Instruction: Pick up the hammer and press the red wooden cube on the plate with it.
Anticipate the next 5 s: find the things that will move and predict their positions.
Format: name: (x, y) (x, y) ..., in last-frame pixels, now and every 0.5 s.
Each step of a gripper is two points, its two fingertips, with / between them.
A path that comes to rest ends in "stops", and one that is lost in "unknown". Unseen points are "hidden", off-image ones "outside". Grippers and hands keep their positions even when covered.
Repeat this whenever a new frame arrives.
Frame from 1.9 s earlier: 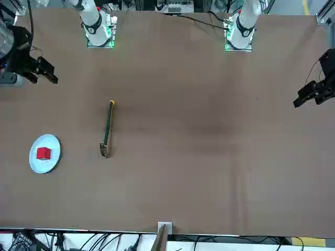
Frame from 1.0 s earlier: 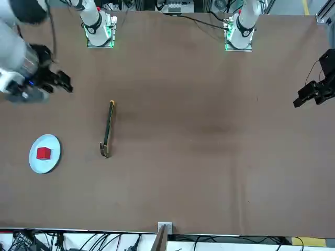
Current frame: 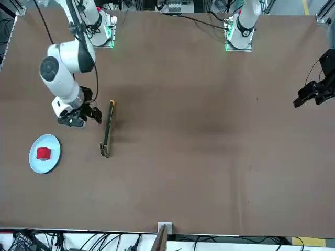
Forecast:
claw hammer with green and yellow handle: (107, 131) (107, 131) (107, 131) (107, 132) (107, 133) (87, 132) (55, 127) (38, 122) (40, 124) (41, 125) (42, 126)
left gripper: (100, 123)/(86, 121) (106, 132)/(94, 129) (110, 139)/(100, 136) (109, 143)/(102, 140) (107, 144)/(102, 141) (88, 144)/(82, 141) (57, 139)/(50, 136) (40, 135)/(33, 133) (41, 137)/(34, 135) (42, 138)/(35, 136) (43, 139)/(37, 137)

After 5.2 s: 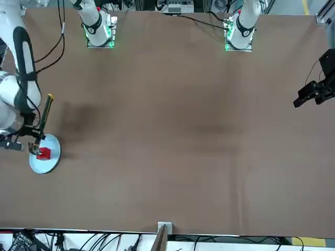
claw hammer with green and yellow handle: (42, 127) (38, 125) (37, 125) (43, 126) (52, 123) (80, 126) (108, 129) (110, 130) (111, 131) stops
left gripper: (44, 140)/(37, 138) (40, 138)/(34, 136) (39, 138)/(33, 136) (45, 138)/(39, 137) (55, 136)/(48, 135) (83, 138)/(77, 137) (111, 141)/(106, 140) (112, 140)/(105, 139) (113, 139)/(104, 138) (114, 138)/(104, 136) (91, 128)/(74, 129)

